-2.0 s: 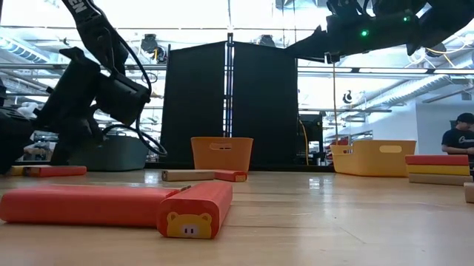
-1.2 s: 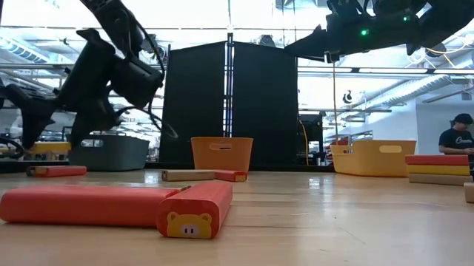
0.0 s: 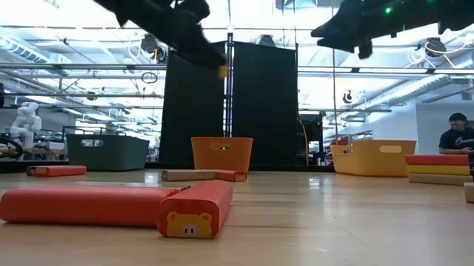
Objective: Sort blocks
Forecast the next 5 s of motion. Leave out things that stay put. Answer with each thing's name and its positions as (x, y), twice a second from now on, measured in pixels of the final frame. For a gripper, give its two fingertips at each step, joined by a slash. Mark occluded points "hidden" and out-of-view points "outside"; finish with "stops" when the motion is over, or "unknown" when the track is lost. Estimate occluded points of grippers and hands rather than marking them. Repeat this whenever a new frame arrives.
yellow block: (221, 71) (254, 41) (278, 41) (285, 42) (285, 44) (283, 52) (283, 56) (283, 57) (283, 58) (286, 60) (298, 67)
robot's left gripper: (226, 69)/(227, 64) (252, 33)/(256, 37) (282, 35)/(287, 43) (285, 36)/(290, 43) (285, 37)/(290, 45) (282, 43)/(286, 61) (282, 45)/(285, 64) (283, 44)/(286, 63) (283, 43)/(286, 63) (284, 42)/(287, 61) (280, 42)/(286, 62)
robot's right gripper: (312, 35)/(318, 44) (307, 37)/(310, 54) (301, 30)/(305, 50) (291, 33)/(295, 59) (284, 31)/(286, 58) (268, 33)/(274, 59) (269, 43)/(275, 63) (271, 48)/(274, 60) (271, 49)/(274, 59) stops

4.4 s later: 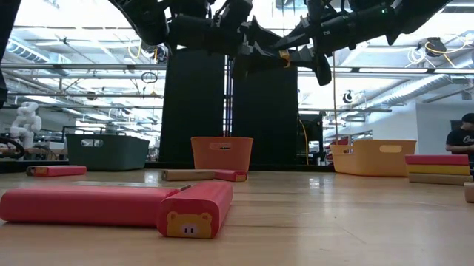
yellow block: (284, 58) (296, 65) (308, 72) (328, 88) (361, 117) hidden hidden hidden hidden hidden hidden
robot's left gripper: (284, 42)/(287, 62) (283, 40)/(288, 60) (274, 52)/(278, 74) (231, 80)/(238, 86) (222, 68)/(222, 63) (221, 74)/(220, 70) (204, 87)/(199, 74) (177, 123)/(171, 114) (149, 151)/(128, 148) (154, 148)/(133, 143) (163, 142)/(137, 138)
robot's right gripper: (271, 49)/(274, 59) (271, 48)/(274, 58) (285, 50)/(288, 57) (330, 101)/(335, 103) (350, 120)/(357, 122) (349, 113)/(364, 116) (299, 65)/(306, 77) (286, 102)/(291, 111) (279, 130)/(284, 136) (260, 112)/(263, 117) (359, 148)/(366, 147)

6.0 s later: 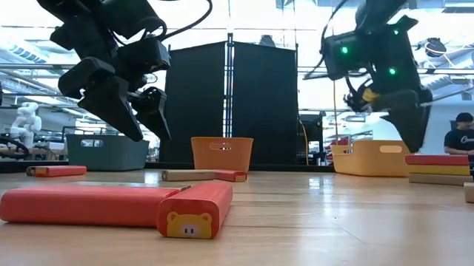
red block: (437, 160) (440, 160) (447, 160) (450, 167) (453, 175) stops
yellow block: (438, 169) (440, 169) (444, 169) hidden hidden hidden (454, 172) (421, 151) (366, 116) (333, 95) hidden
robot's left gripper: (167, 140)/(141, 141) (167, 140)/(141, 141) (167, 140)/(141, 141) (167, 140)/(141, 141) (168, 140)/(140, 141) (168, 139)/(140, 141) (169, 139)/(141, 141) (172, 137)/(144, 139) (173, 136)/(145, 138) (140, 139)/(104, 136) (63, 150)/(2, 134)
robot's right gripper: (420, 154)/(424, 149) (432, 163)/(435, 159) (443, 159)/(444, 157) (433, 151)/(434, 150) (440, 153)/(438, 152) (457, 173)/(454, 170) (458, 189)/(451, 187) (438, 171)/(434, 171) (338, 105)/(337, 105) (338, 103)/(340, 102) (347, 127)/(351, 126)

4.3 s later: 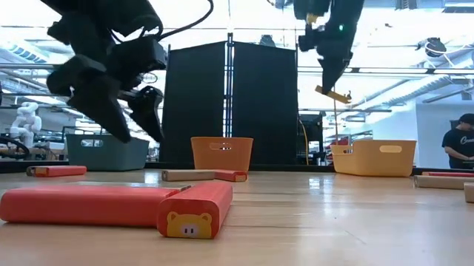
robot's left gripper: (159, 141)/(129, 142) (103, 145)/(56, 139) (32, 140)/outside outside outside outside outside outside outside outside outside
robot's right gripper: (326, 96)/(327, 96) (344, 116)/(347, 116) (351, 138)/(357, 137) (333, 120)/(341, 123) (280, 58)/(282, 67) (276, 63)/(277, 72) (279, 69)/(279, 77) stops

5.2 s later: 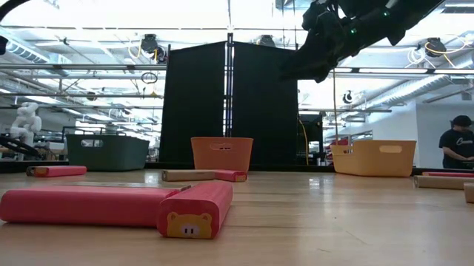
robot's right gripper: (279, 69)/(279, 77) (279, 69)/(279, 77) (279, 70)/(280, 78) (280, 70)/(280, 78) (280, 70)/(280, 78) (280, 70)/(280, 78) (280, 70)/(280, 78) (279, 70)/(280, 78) (280, 66)/(279, 74) (282, 68)/(280, 76) (286, 60)/(281, 71)

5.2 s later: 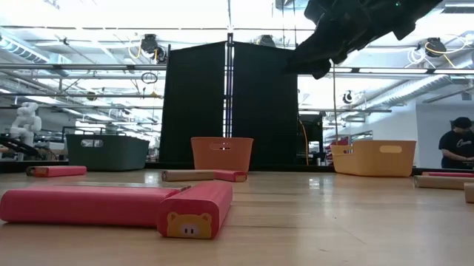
yellow block: hidden hidden hidden hidden (247, 106) (293, 104) (346, 121) (354, 127) hidden hidden hidden
robot's left gripper: outside outside outside outside (250, 106)/(254, 103) (300, 109)/(303, 104) (352, 120)/(356, 114) (355, 131)/(360, 126) (359, 131)/(373, 116) (365, 129)/(378, 117) (309, 112)/(321, 106)
robot's right gripper: (286, 60)/(281, 70) (289, 65)/(284, 75) (288, 64)/(283, 74) (287, 80)/(292, 85) (321, 106)/(332, 103) (335, 104)/(347, 100) (354, 77)/(367, 75) (344, 64)/(354, 66) (344, 64)/(354, 66) (340, 64)/(348, 67) (333, 33)/(333, 44)

